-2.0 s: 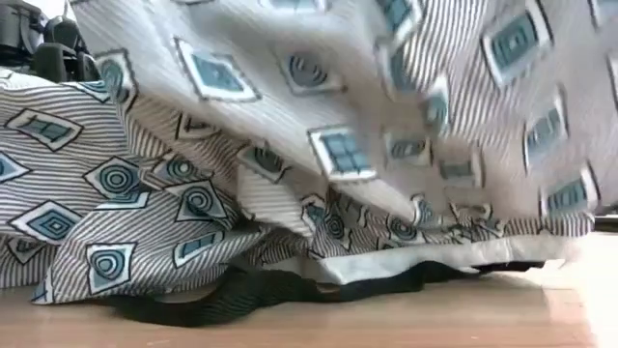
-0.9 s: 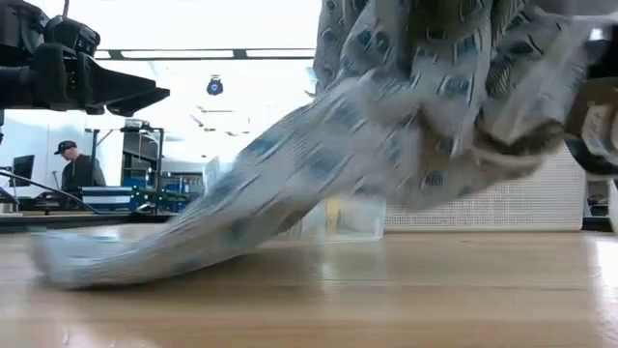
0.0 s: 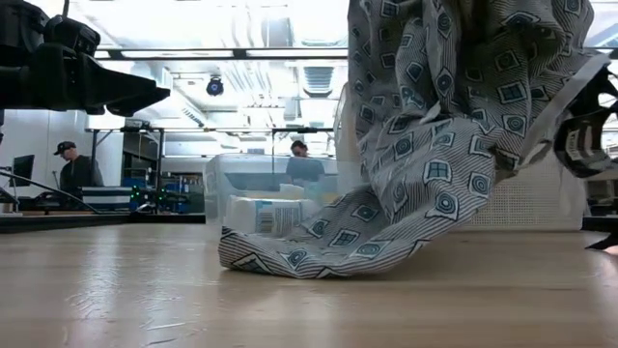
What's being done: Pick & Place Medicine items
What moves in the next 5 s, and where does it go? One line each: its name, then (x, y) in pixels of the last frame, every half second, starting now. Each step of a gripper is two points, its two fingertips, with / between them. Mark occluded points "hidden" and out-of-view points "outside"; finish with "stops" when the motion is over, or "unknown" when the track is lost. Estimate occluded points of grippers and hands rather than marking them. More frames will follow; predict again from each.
patterned hospital gown: (439, 130) (429, 136) (415, 146) (411, 155) (413, 162) stops
robot's right gripper: outside outside outside (428, 46)/(431, 45) (460, 113)/(462, 111) (472, 143)/(474, 140) (461, 153)/(463, 151) (460, 179)/(463, 177) (460, 190)/(462, 188) (457, 192)/(464, 187) (451, 192)/(462, 183)

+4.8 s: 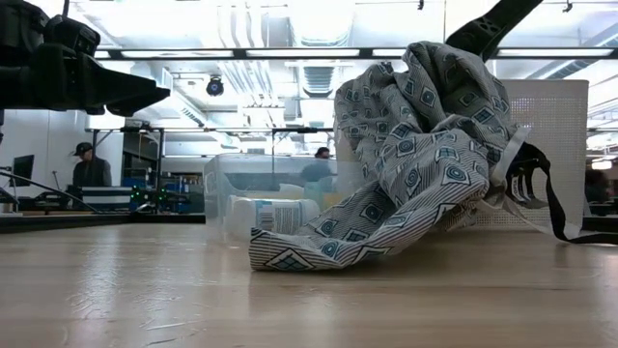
robot's right gripper: (455, 192)/(464, 185) (450, 190)/(462, 181) (443, 144)/(458, 140) (433, 93)/(448, 97) (412, 41)/(419, 56) outside outside/(406, 6) (429, 97)/(413, 73) (520, 147)/(480, 111) (496, 181)/(467, 141) (460, 190)/(438, 155)

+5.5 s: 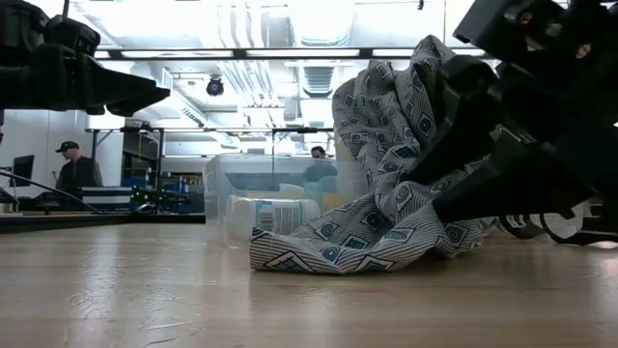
patterned hospital gown: (415, 164) (415, 164) (414, 161) (418, 128) (441, 86) (463, 43) (471, 51) (478, 58) (483, 64) (478, 87) (475, 97)
robot's right gripper: (441, 203)/(424, 174) (436, 196)/(430, 186) (432, 187)/(432, 187) (404, 42)/(404, 42) outside outside (433, 2)/(433, 2) (415, 60)/(415, 60) (417, 119)/(417, 119) (414, 162)/(414, 162) (416, 186)/(416, 186)

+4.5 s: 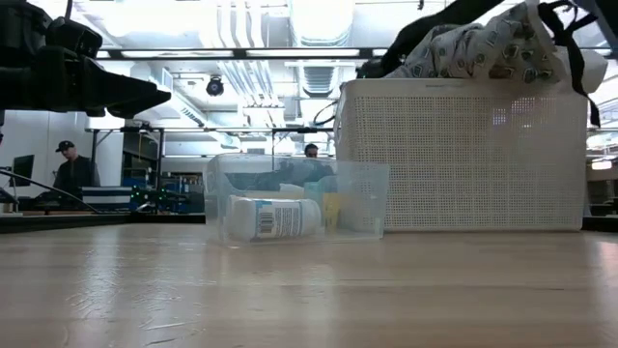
patterned hospital gown: (478, 87) (475, 97) stops
robot's right gripper: (414, 162)/(414, 162) (416, 186)/(416, 186) (416, 177)/(416, 177) (416, 174)/(416, 174) (414, 175)/(414, 175) (412, 177)/(412, 177) (409, 177)/(409, 177) (403, 179)/(413, 176) (396, 157)/(409, 154) (376, 74)/(388, 78) (396, 8)/(406, 23)

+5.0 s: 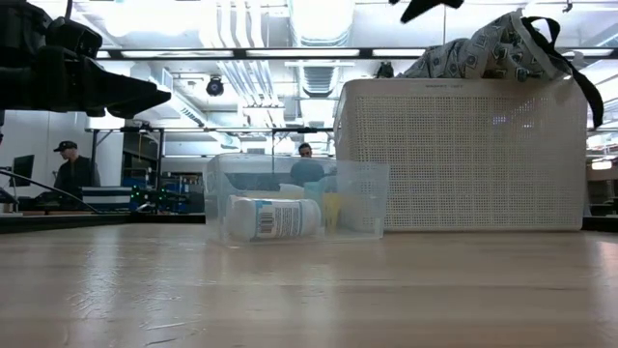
patterned hospital gown: (473, 102) (473, 102) (473, 103) (472, 114) (469, 128) (466, 139) (463, 145) (461, 149) stops
robot's right gripper: (396, 8)/(406, 23) (458, 1)/(456, 20) (530, 51)/(515, 61) (465, 57)/(457, 44) (447, 79)/(446, 65) (448, 97)/(451, 83) (436, 109)/(442, 97) (428, 138)/(433, 125) (415, 147)/(421, 134) (408, 140)/(414, 128) (398, 99)/(407, 91)

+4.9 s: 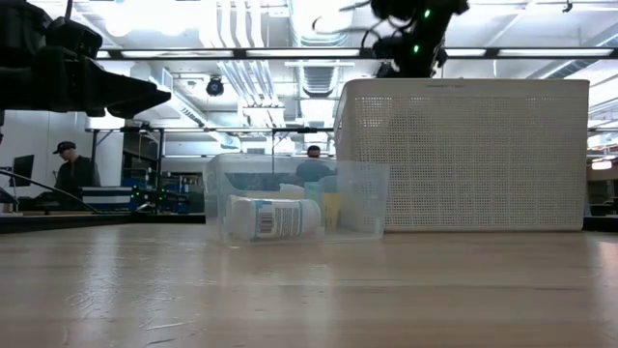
robot's right gripper: (399, 107)/(408, 98) (396, 68)/(407, 63) (407, 98)/(415, 90) (411, 93)/(419, 86) (390, 51)/(397, 53) (348, 19)/(354, 28) (362, 9)/(361, 14) (426, 59)/(426, 59) (498, 59)/(498, 59) (548, 24)/(548, 24) (573, 22)/(573, 22)

